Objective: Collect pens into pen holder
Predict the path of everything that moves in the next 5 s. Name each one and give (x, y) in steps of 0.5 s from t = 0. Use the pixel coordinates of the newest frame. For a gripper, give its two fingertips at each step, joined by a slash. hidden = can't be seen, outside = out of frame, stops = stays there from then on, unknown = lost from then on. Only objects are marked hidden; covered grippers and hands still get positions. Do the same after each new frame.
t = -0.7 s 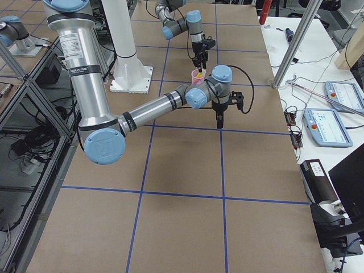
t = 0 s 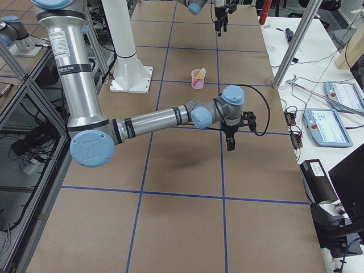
robot's left gripper: (226, 34)/(220, 39) (226, 16)/(223, 21) (218, 9)/(217, 14) (218, 4)/(217, 9) (216, 3)/(215, 8) (211, 2)/(210, 7) stops
robot's right gripper: (227, 133)/(229, 149) (228, 160)/(232, 179) (225, 168)/(228, 187) (228, 167)/(232, 186) (235, 163)/(239, 182) (232, 162)/(235, 181) (227, 166)/(230, 185) (225, 168)/(227, 187) (225, 167)/(227, 187) (226, 163)/(229, 182) (226, 162)/(229, 181)

